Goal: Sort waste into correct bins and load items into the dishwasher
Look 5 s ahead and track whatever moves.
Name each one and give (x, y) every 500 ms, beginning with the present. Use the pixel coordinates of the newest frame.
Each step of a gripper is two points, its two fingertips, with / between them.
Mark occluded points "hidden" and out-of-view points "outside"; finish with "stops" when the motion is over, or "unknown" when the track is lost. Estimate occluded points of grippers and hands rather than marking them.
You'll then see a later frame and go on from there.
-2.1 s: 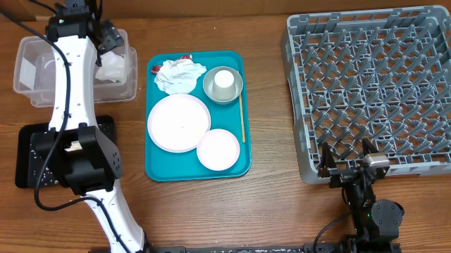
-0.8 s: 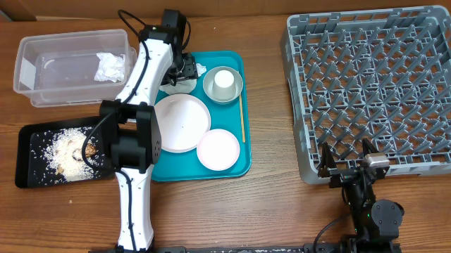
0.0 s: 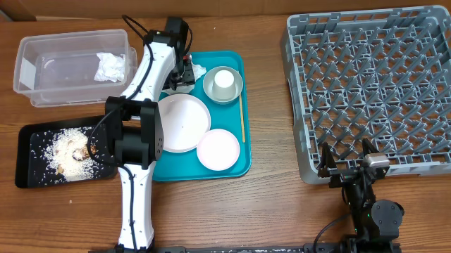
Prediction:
large crumpled white napkin: (179, 76) (178, 80) (166, 56) (126, 55) (68, 70) (62, 74) stops
robot's left gripper: (170, 86)/(186, 83) (176, 86)/(176, 86) (166, 54)/(166, 54) (119, 38)/(119, 38) (56, 63)/(86, 44) (99, 55)/(120, 40) (159, 50)/(179, 35) (166, 60)/(187, 34) (172, 72)/(189, 47) (172, 73)/(187, 47) (174, 77)/(185, 51)

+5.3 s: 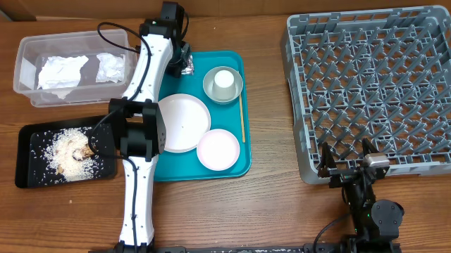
red foil wrapper: (175, 67) (169, 56) (162, 45) (129, 37) (92, 71) (87, 81) stops
robot's left gripper: (175, 72)/(179, 60) (180, 66)/(180, 66) (170, 34)/(170, 34) (113, 35)/(113, 35) (57, 63)/(65, 32) (67, 70)/(80, 38) (60, 89)/(82, 52) (21, 103)/(46, 62) (38, 129)/(62, 92) stops
robot's right gripper: (325, 144)/(362, 140) (325, 144)/(362, 140) (325, 144)/(362, 140) (325, 144)/(362, 140) (325, 144)/(362, 140) (325, 144)/(362, 140) (325, 144)/(362, 140) (325, 144)/(362, 140) (325, 144)/(362, 140) (310, 155)/(338, 137) (323, 182)/(324, 151)

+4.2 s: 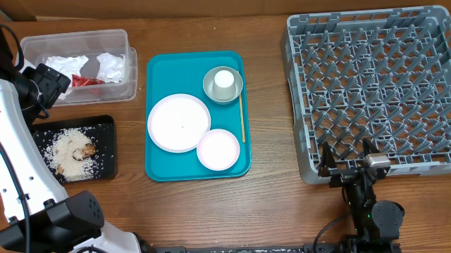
small pink bowl: (218, 150) (218, 150) (218, 150) (218, 150) (218, 150) (218, 150) (218, 150) (218, 149) (217, 149) (273, 106) (356, 43)
robot's right gripper: (326, 144)/(363, 139) (308, 173)/(319, 147) (327, 169)/(331, 143) (286, 99)/(301, 95) (188, 156)/(221, 144) (189, 169)/(217, 153) (196, 169)/(211, 159) (200, 168)/(207, 163) (202, 163)/(202, 163) (213, 139)/(213, 139) (348, 26)/(348, 26)

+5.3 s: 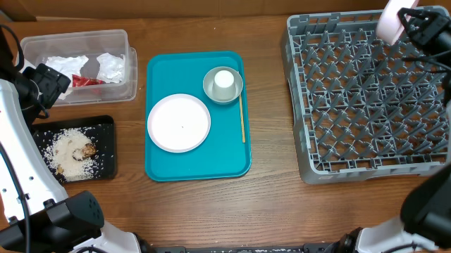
small pink bowl: (395, 19) (378, 18) (375, 25) (385, 31) (389, 51) (389, 53) stops
robot's right gripper: (401, 10)/(401, 10) (385, 9)/(385, 9) (379, 18)/(379, 18) (394, 26)/(394, 27) (412, 45)/(411, 54) (422, 38)/(425, 48) (282, 53)/(299, 56) (191, 120)/(223, 113) (190, 142)/(216, 141) (199, 138)/(213, 140) (202, 138)/(214, 141)

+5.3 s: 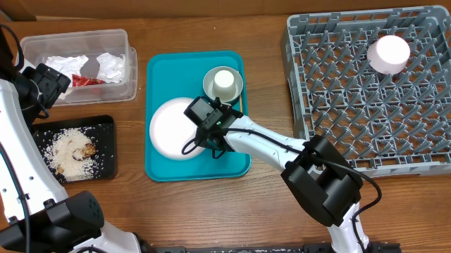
large pale pink plate: (180, 129) (225, 106) (297, 54) (359, 23) (357, 24) (352, 30) (352, 34) (352, 37) (351, 45) (353, 48) (352, 49)
robot's right gripper: (210, 142)/(212, 142) (224, 137)/(224, 137) (310, 68)/(310, 68) (418, 34)/(418, 34) (391, 32)/(391, 32) (381, 31)/(382, 31) (375, 30)/(375, 30) (376, 32)/(376, 32) (358, 35)/(386, 37) (300, 37)/(341, 36) (214, 71)/(247, 63)

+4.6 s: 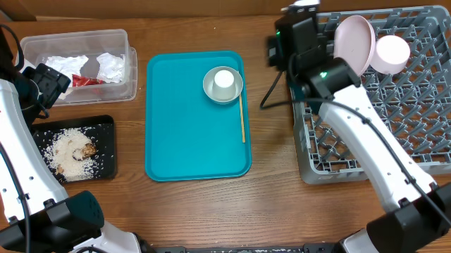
white cup: (223, 83) (223, 83) (223, 83) hidden hidden hidden hidden (448, 93) (441, 100) (433, 106) (431, 109)
robot's right gripper: (273, 44)/(313, 40) (213, 76)/(244, 69) (206, 84)/(235, 77) (210, 85)/(238, 79) (216, 84)/(236, 81) (233, 54)/(256, 53) (426, 32)/(449, 49) outside (444, 74)/outside (360, 41)/(376, 49) (219, 71)/(240, 69)

